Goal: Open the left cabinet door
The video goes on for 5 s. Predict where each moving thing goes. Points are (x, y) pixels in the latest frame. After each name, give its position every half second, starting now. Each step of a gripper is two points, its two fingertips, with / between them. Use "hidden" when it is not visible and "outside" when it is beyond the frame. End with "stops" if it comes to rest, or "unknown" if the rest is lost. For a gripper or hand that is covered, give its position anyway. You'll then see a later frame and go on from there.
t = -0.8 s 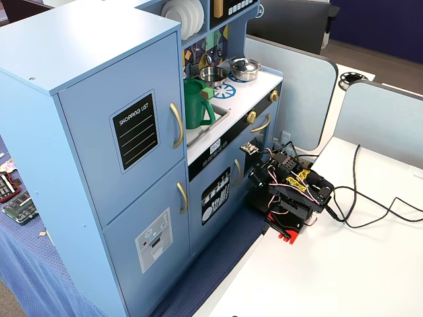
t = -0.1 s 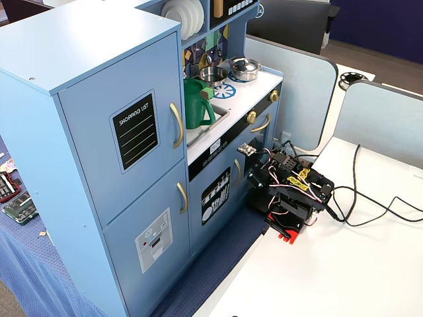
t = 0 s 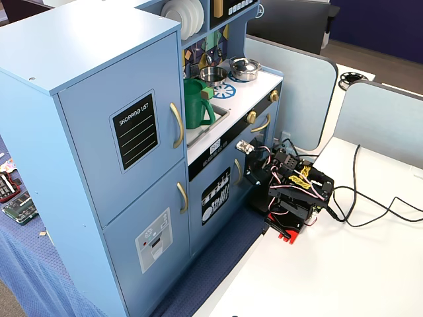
blue cabinet door with shopping list: (129, 127) (129, 127) (129, 127) (129, 127) (129, 127) (136, 130) (143, 134) (143, 134) (143, 134) (150, 142) (156, 151)
black robot gripper: (237, 189)/(239, 191) (211, 154)/(211, 157) (198, 127)/(196, 142) (185, 128)/(184, 147) (177, 132)/(179, 154) (187, 135)/(192, 159) (209, 136)/(217, 159) (214, 118)/(212, 129) (200, 120)/(198, 127) (206, 144)/(206, 150) (213, 162)/(215, 168)

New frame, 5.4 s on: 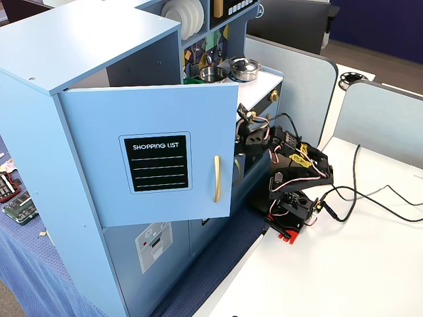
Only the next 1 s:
black robot gripper: (206, 146)/(206, 149) (239, 186)/(241, 188) (249, 196)/(250, 198)

